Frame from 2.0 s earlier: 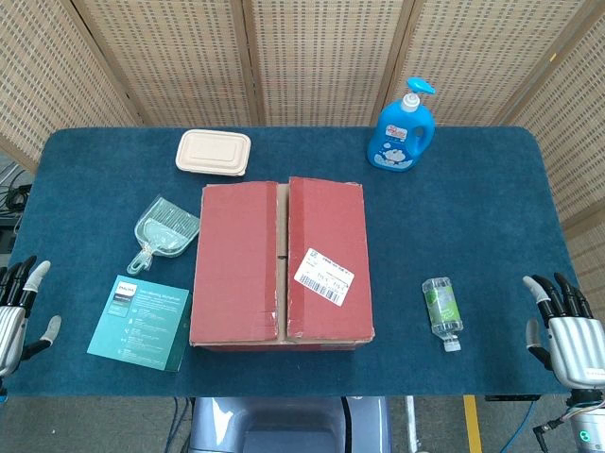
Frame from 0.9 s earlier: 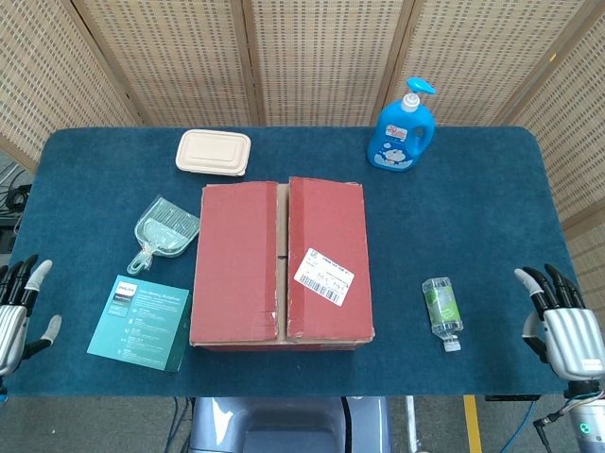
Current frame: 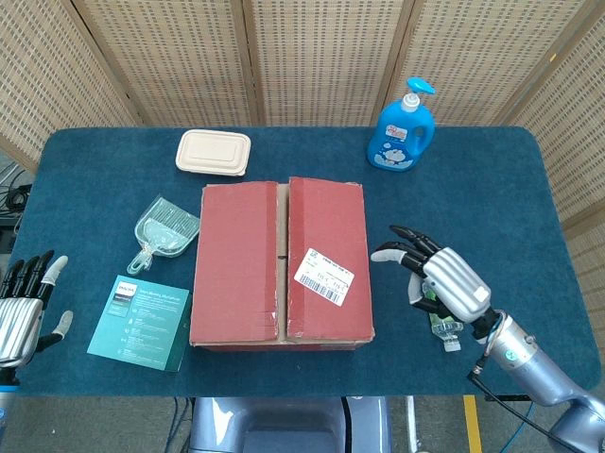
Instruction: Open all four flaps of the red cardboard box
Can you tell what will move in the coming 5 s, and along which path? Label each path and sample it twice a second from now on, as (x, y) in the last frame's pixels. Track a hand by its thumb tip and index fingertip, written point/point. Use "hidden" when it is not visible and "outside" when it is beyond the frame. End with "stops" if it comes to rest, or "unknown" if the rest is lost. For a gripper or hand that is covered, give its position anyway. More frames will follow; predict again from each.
red cardboard box: (282, 266) (282, 266) (282, 266) (282, 266) (282, 266) (283, 266) (283, 265) (283, 265) (284, 264) (287, 265) (302, 261)
right robot hand: (414, 277)/(372, 258) (351, 276)/(310, 266) (317, 278)/(280, 269) (301, 275)/(271, 269) (304, 273)/(276, 266) (306, 270)/(280, 264) (313, 262)/(284, 256) (328, 246)/(300, 237) (349, 227)/(321, 217) (376, 209)/(349, 198) (413, 197)/(386, 184)

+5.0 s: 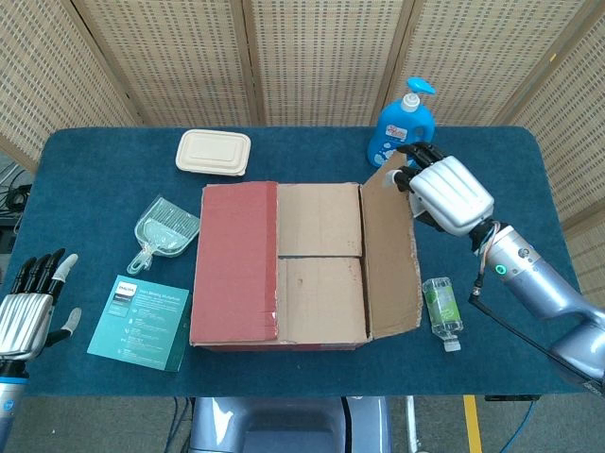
left robot hand: (78, 310)/(76, 257) (84, 303)/(86, 249) (117, 291)/(131, 229) (167, 267)/(196, 222) (218, 257)/(257, 235) (261, 262)/(296, 252) (276, 265)/(303, 261) (271, 262)/(294, 261) (265, 256)/(287, 256) (240, 244)/(264, 241) (196, 234)/(224, 227)
right robot hand: (413, 197)/(386, 184) (436, 204)/(410, 192) (458, 231)/(440, 194) (481, 255)/(471, 205) (495, 263)/(488, 213) (501, 264)/(497, 213) (504, 264)/(501, 213) (504, 263)/(501, 211) (505, 260)/(502, 208) (505, 257)/(503, 205) (500, 256)/(498, 204)

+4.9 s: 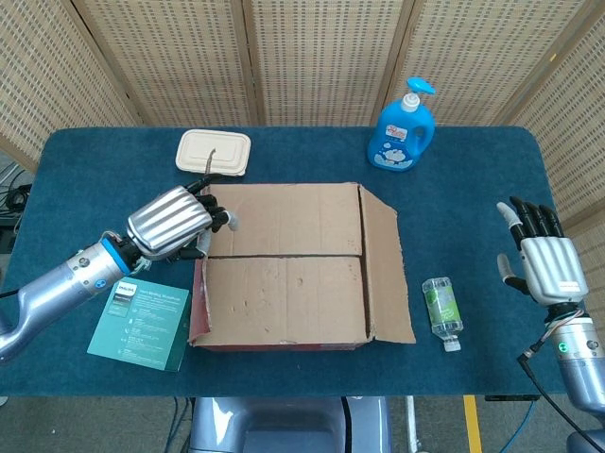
red cardboard box: (300, 266) (276, 262) (272, 267) (272, 267) (272, 267) (272, 267) (272, 267) (272, 267) (272, 267) (272, 267) (273, 258)
left robot hand: (206, 234)/(233, 228) (156, 233)/(188, 221) (136, 236)/(159, 227) (170, 245)/(186, 202) (201, 252)/(217, 196) (223, 258)/(244, 203) (230, 263)/(253, 206) (230, 259)/(250, 200) (223, 250)/(242, 183) (213, 214)/(230, 144) (223, 178)/(238, 112)
right robot hand: (501, 256)/(499, 204) (497, 255)/(493, 203) (490, 257)/(486, 207) (488, 261)/(485, 211) (491, 263)/(487, 213) (496, 264)/(494, 214) (503, 264)/(502, 214) (505, 264)/(504, 214) stops

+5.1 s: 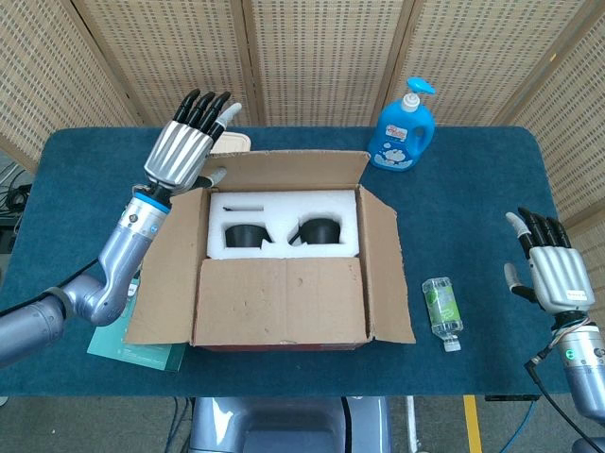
left robot hand: (225, 171)/(239, 106) (227, 160)/(242, 96) (223, 155)/(236, 91) (227, 203)/(241, 151) (235, 226)/(233, 205) (246, 257)/(243, 237) (247, 272)/(245, 252) (247, 279)/(245, 259) (240, 271)/(242, 253) (238, 286)/(244, 264) (233, 306)/(247, 290)
right robot hand: (508, 264)/(508, 214) (508, 265)/(508, 215) (510, 266)/(510, 215) (510, 267)/(510, 217) (510, 270)/(511, 219) (516, 272)/(517, 222) (519, 273)/(521, 223) (520, 274)/(523, 223) (518, 273)/(520, 222) stops

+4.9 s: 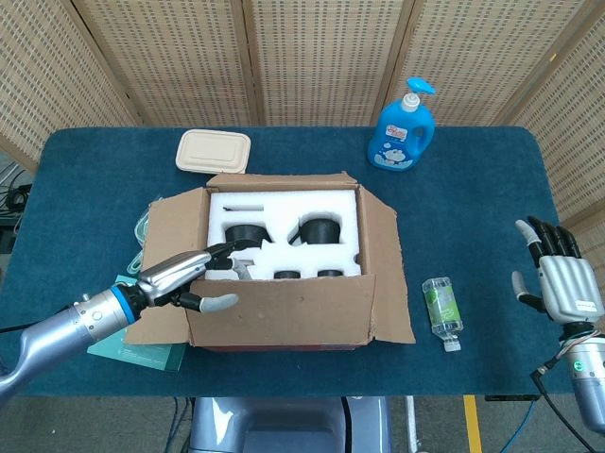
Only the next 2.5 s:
red cardboard box: (272, 264) (272, 264) (273, 289) stops
left robot hand: (236, 298)/(249, 280) (217, 339)/(243, 330) (210, 375)/(233, 366) (199, 342)/(216, 321) (156, 306)/(160, 270) (107, 301)/(101, 266)

